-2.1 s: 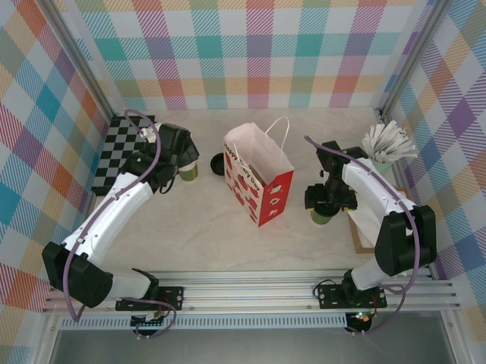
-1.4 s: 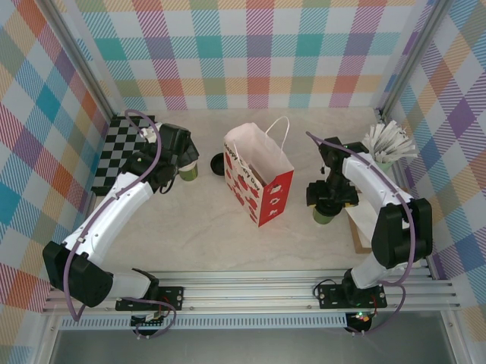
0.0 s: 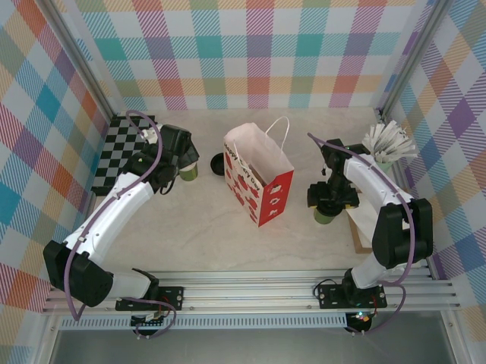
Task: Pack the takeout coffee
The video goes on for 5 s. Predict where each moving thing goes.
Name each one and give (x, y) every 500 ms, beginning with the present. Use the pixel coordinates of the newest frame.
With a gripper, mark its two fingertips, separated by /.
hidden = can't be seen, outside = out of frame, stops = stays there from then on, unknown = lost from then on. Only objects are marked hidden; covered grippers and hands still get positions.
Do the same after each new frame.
green coffee cup with black lid: (327, 212) (330, 208) (333, 205) (338, 181) (312, 153) (289, 139) (266, 150) (262, 155) (260, 164) (264, 170) (269, 173)
red and white paper bag: (258, 174) (258, 174) (258, 174) (258, 174) (258, 174) (258, 174) (258, 174) (258, 174) (256, 175) (256, 180) (257, 184)
robot's left gripper: (157, 162)/(185, 149) (157, 162)/(185, 149) (162, 162)/(190, 149) (183, 143)/(212, 139) (189, 137)/(217, 134) (194, 134)/(222, 132) (206, 125)/(232, 125) (218, 124)/(231, 125) (226, 129)/(231, 130) (230, 132)/(230, 132) (230, 134)/(230, 134)
robot's right gripper: (315, 206)/(343, 207) (316, 207)/(341, 207) (322, 201)/(347, 201) (330, 179)/(358, 177) (306, 153)/(334, 149) (280, 147)/(307, 140) (254, 155)/(280, 147) (253, 159)/(277, 150) (250, 167)/(273, 158) (251, 173)/(274, 165) (261, 176)/(284, 168)

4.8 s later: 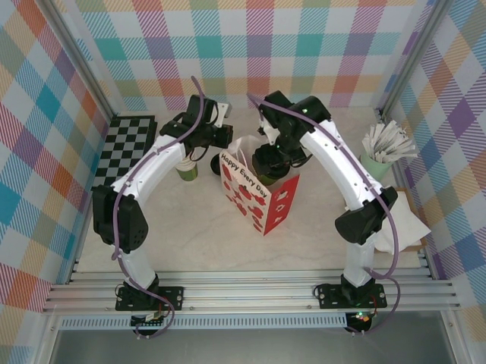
green coffee cup with black lid: (272, 170) (264, 177) (260, 175) (262, 175) (262, 175) (262, 177) (261, 180) (260, 184) stops
robot's left gripper: (229, 135)/(229, 135) (231, 133)/(231, 133) (205, 130)/(225, 131) (200, 149)/(220, 149) (227, 164)/(240, 163) (219, 165)/(219, 165) (227, 172)/(230, 172) (185, 152)/(208, 152) (209, 135)/(226, 139) (223, 135)/(233, 139) (231, 138)/(231, 138)
robot's right gripper: (262, 171)/(285, 164) (254, 180)/(277, 171) (249, 179)/(271, 170) (251, 177)/(273, 168) (252, 178)/(274, 168) (253, 177)/(276, 168) (251, 185)/(273, 175) (250, 187)/(272, 177) stops

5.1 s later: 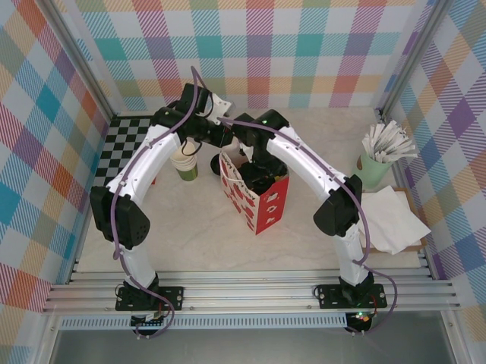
robot's right gripper: (250, 190)/(272, 180) (252, 194)/(273, 184) (252, 197)/(274, 186) stops

